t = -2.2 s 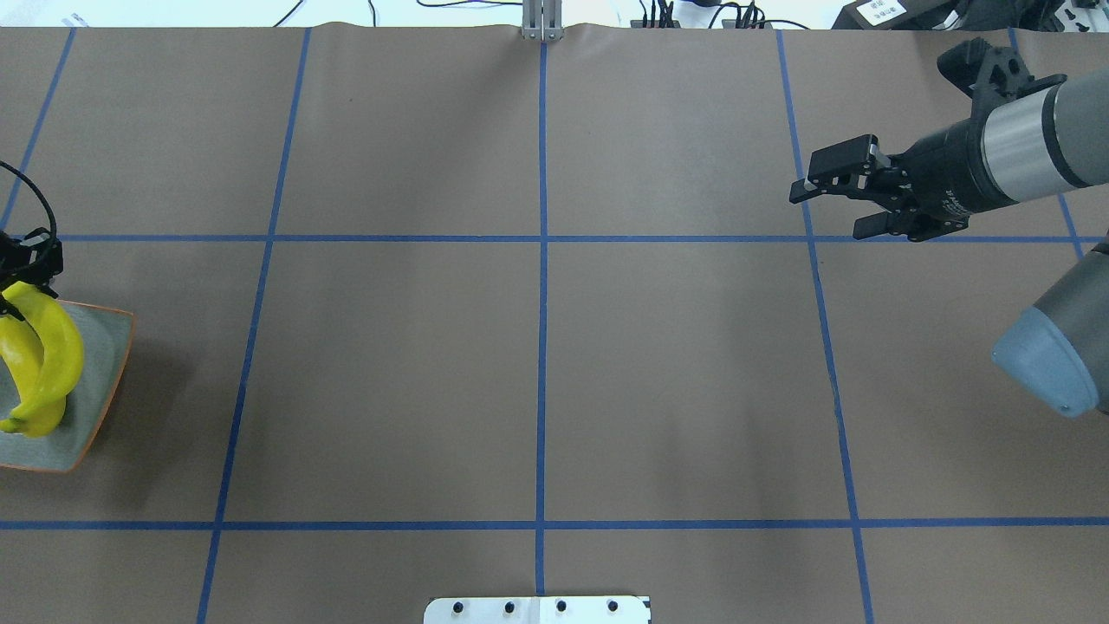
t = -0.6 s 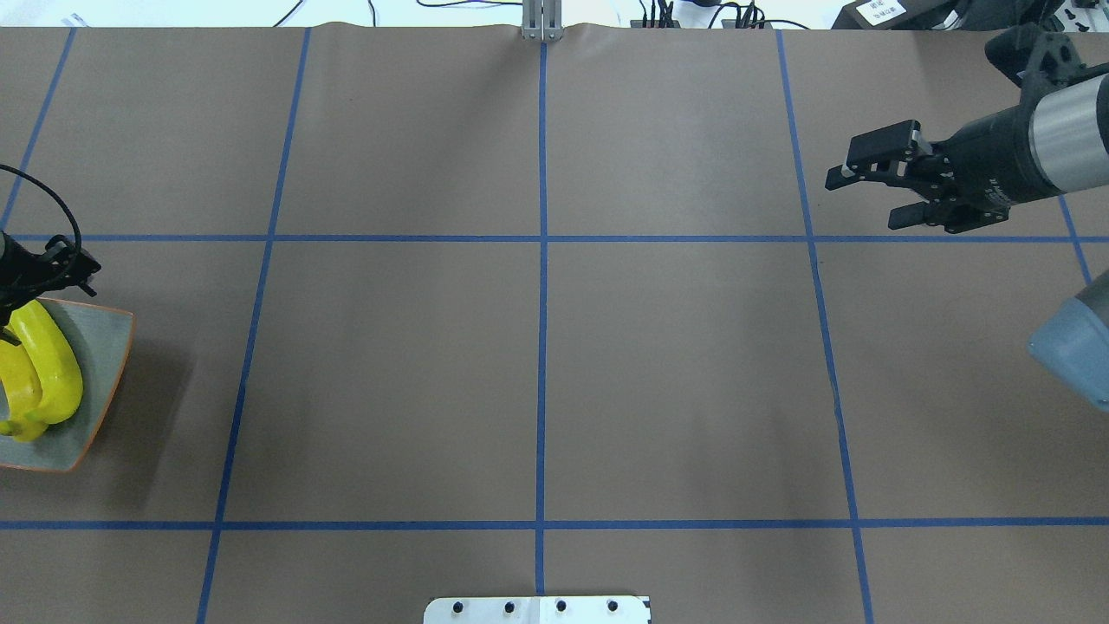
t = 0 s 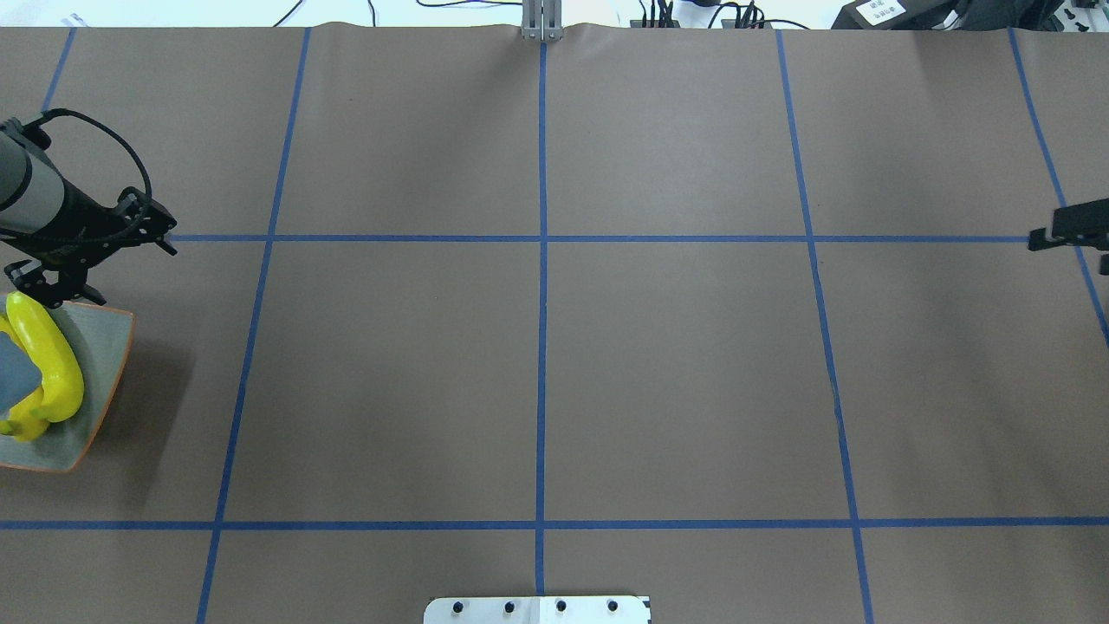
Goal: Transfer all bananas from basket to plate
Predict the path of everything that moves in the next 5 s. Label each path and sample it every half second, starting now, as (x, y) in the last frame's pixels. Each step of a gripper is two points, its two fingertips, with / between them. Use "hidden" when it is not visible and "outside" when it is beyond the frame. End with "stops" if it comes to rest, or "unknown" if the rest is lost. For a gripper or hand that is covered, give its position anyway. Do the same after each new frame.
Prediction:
yellow banana: hidden hidden hidden hidden hidden hidden hidden hidden (997, 171) (803, 206) (678, 236)
robot's left gripper: (102, 298)/(168, 254) (126, 288)/(192, 243) (134, 283)/(199, 239) (146, 286)/(211, 240) (151, 285)/(215, 238) (152, 283)/(216, 236) (156, 281)/(219, 233) (211, 244)/(272, 195) (300, 205)/(346, 144) (407, 181)/(444, 109) (486, 186)/(525, 112)
robot's right gripper: (1031, 243)/(1097, 265) outside outside outside outside outside outside outside (1045, 180)/(1073, 181) (772, 203)/(800, 212) (647, 241)/(678, 250)

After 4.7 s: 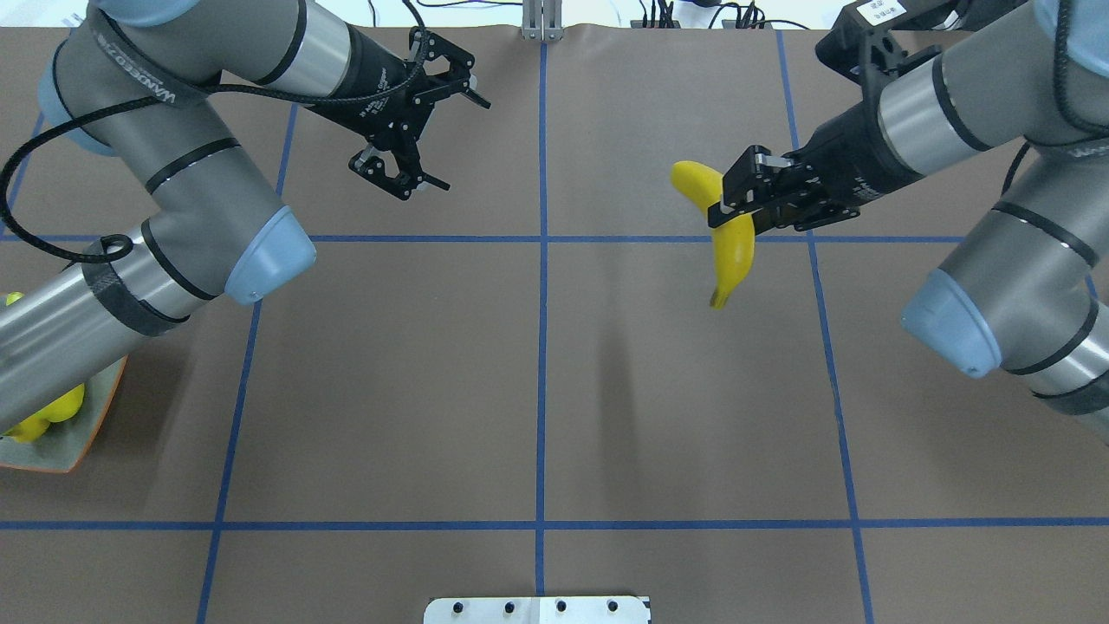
yellow banana: (726, 225) (645, 243) (599, 233) (578, 223) (570, 227) (551, 230) (494, 226) (362, 279) (235, 340) (136, 363) (80, 364)
robot's left gripper: (448, 182)/(485, 109) (501, 192)/(541, 118) (526, 212)/(567, 141) (540, 215)/(576, 149) (552, 202)/(575, 159) (554, 198)/(572, 163) (479, 207)/(493, 174) (311, 231)/(331, 205) (198, 303)/(227, 284) (127, 326)/(161, 310) (67, 333)/(104, 321)
robot's right gripper: (709, 222)/(738, 231) (619, 247)/(651, 255) (580, 226)/(612, 236) (562, 215)/(595, 226) (555, 226)/(588, 236) (551, 225)/(590, 238) (599, 190)/(662, 218) (702, 180)/(757, 206) (773, 175)/(825, 198) (794, 176)/(846, 198) (794, 177)/(847, 199)

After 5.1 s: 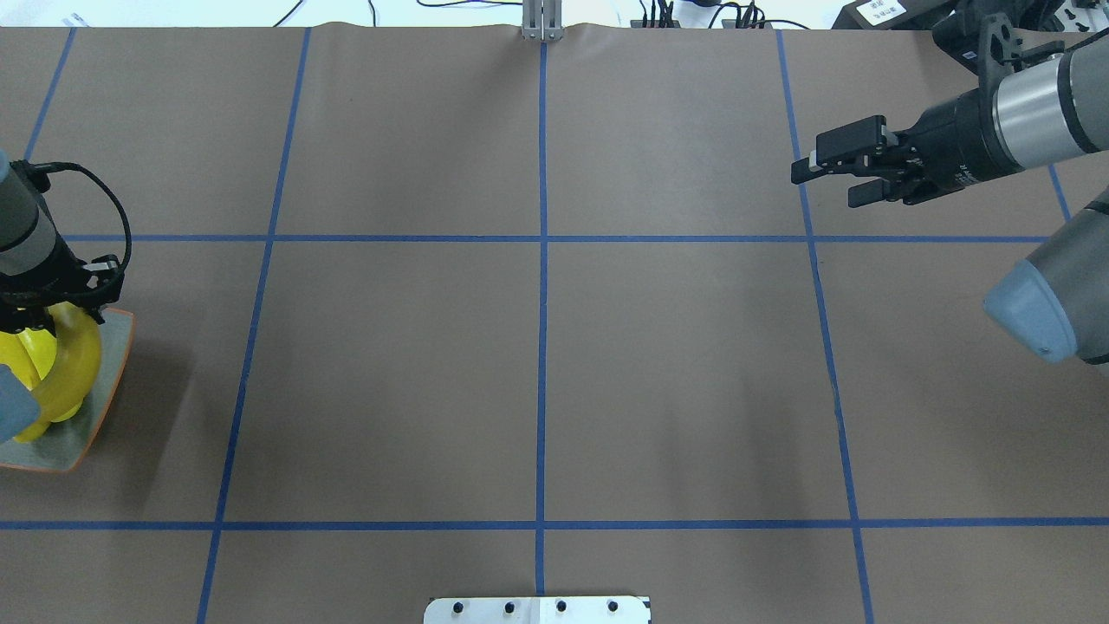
yellow banana: (71, 364) (65, 336) (67, 330) (56, 337) (55, 341) (68, 348) stops
robot's left gripper: (61, 330)/(98, 318) (51, 304)/(86, 292) (54, 299)/(88, 287) (42, 308)/(76, 296) (39, 313)/(73, 299) (29, 319)/(74, 301) (35, 312)/(112, 281) (106, 276)/(179, 241) (144, 254)/(214, 217) (152, 250)/(221, 211) (158, 247)/(226, 207)
robot's right gripper: (794, 177)/(846, 199) (794, 177)/(846, 198) (793, 176)/(845, 198) (793, 176)/(846, 197) (794, 177)/(846, 198) (800, 179)/(851, 201) (864, 174)/(915, 197) (1070, 210)/outside outside outside outside

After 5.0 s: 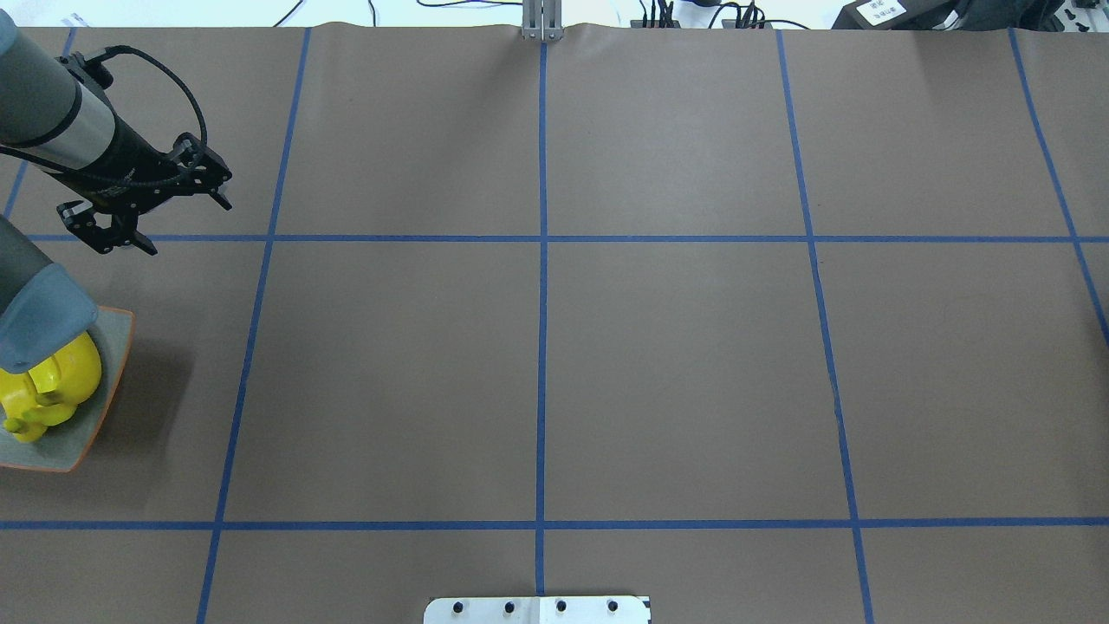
long yellow banana: hidden hidden hidden hidden hidden hidden hidden (1088, 184) (976, 201) (758, 248) (662, 271)
robot's left gripper: (158, 247)/(226, 207) (164, 246)/(232, 205) (173, 256)/(241, 214) (172, 255)/(241, 213) (172, 255)/(241, 213) (173, 253)/(241, 211) (180, 248)/(248, 205) (203, 235)/(268, 190) (279, 202)/(326, 146) (371, 188)/(410, 123) (443, 210)/(486, 144)
robot's right gripper: outside outside outside outside outside outside outside outside (972, 199)/(993, 194) (730, 239)/(756, 240) (635, 262)/(662, 261)

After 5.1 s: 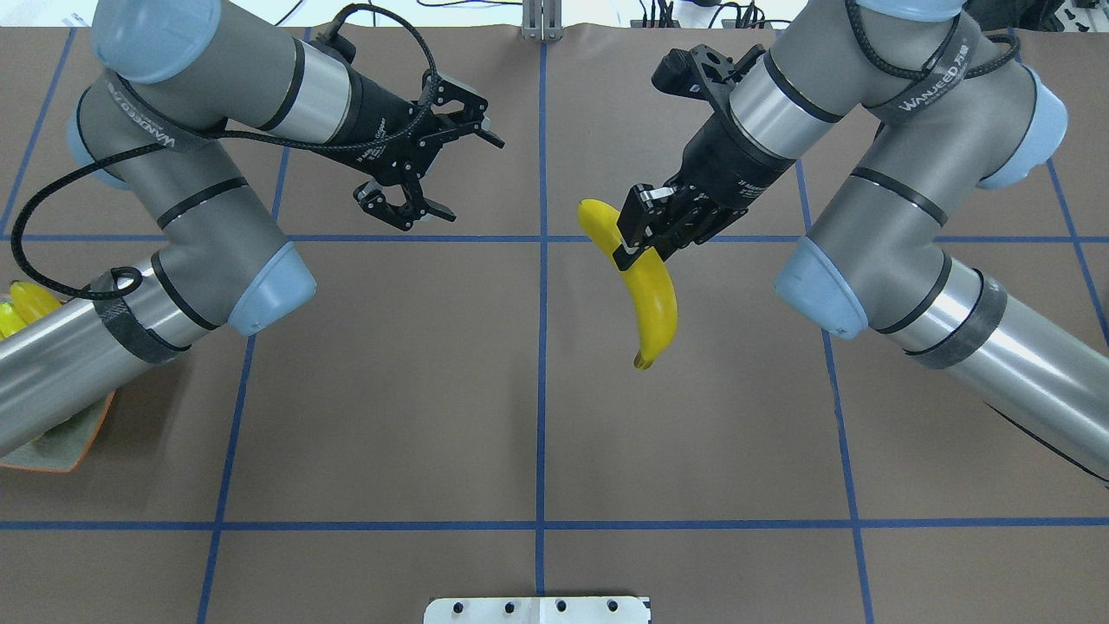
long yellow banana: (643, 276) (602, 253) (561, 230) (539, 221) (536, 226) (531, 230) (543, 227) (473, 233) (320, 244) (201, 300) (86, 356)
robot's left gripper: (454, 212)/(498, 147) (480, 212)/(524, 142) (491, 209)/(534, 137) (495, 206)/(535, 136) (498, 203)/(537, 136) (507, 195)/(536, 144) (511, 189)/(532, 152) (443, 196)/(460, 162) (291, 210)/(310, 181) (160, 271)/(190, 249) (60, 315)/(96, 298)
robot's right gripper: (620, 264)/(647, 262) (554, 232)/(584, 232) (526, 206)/(556, 210) (523, 203)/(553, 210) (520, 207)/(549, 215) (515, 209)/(544, 217) (517, 210)/(549, 219) (615, 189)/(668, 208) (742, 172)/(787, 195) (841, 183)/(883, 199) (874, 188)/(915, 203)

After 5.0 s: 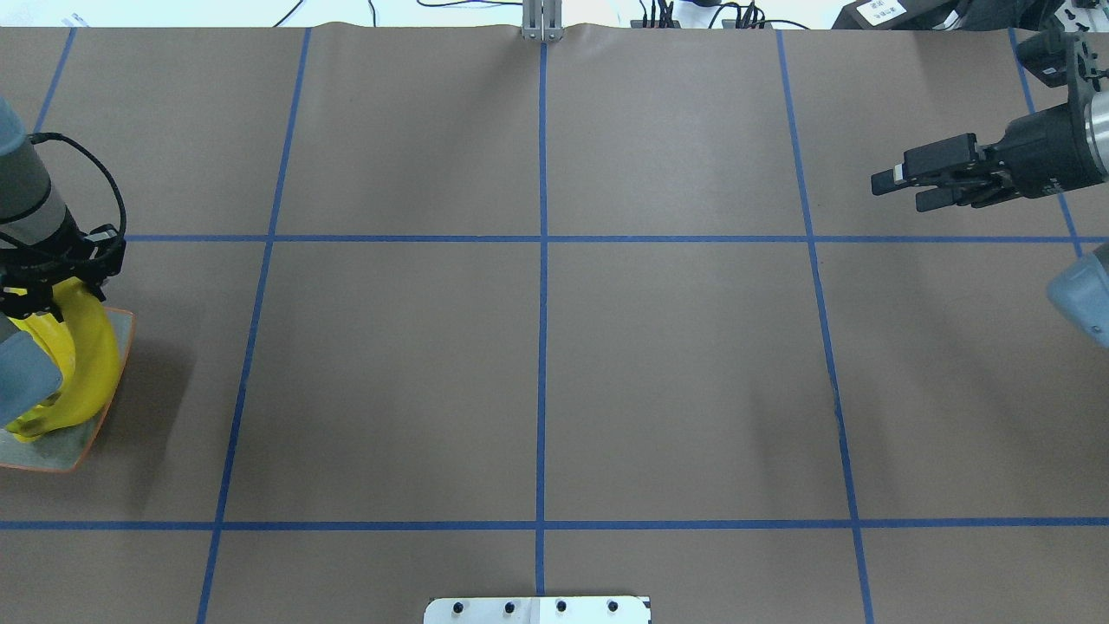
long yellow banana: (87, 355) (67, 360) (66, 346) (70, 332) (69, 330) (65, 338) (64, 342) (70, 338) (76, 334) stops
robot's left gripper: (63, 314)/(99, 297) (24, 322)/(61, 307) (42, 303)/(77, 288) (50, 282)/(84, 268) (43, 286)/(76, 272) (37, 292)/(71, 277) (33, 301)/(66, 286) (25, 306)/(74, 283) (21, 298)/(97, 264) (35, 244)/(119, 217) outside/(71, 196)
robot's right gripper: (873, 188)/(914, 203) (879, 190)/(920, 205) (884, 192)/(924, 207) (887, 196)/(927, 211) (888, 198)/(928, 213) (891, 200)/(931, 215) (894, 199)/(934, 214) (900, 200)/(940, 216) (918, 192)/(957, 209) (1016, 159)/(1057, 178) (1092, 175)/outside

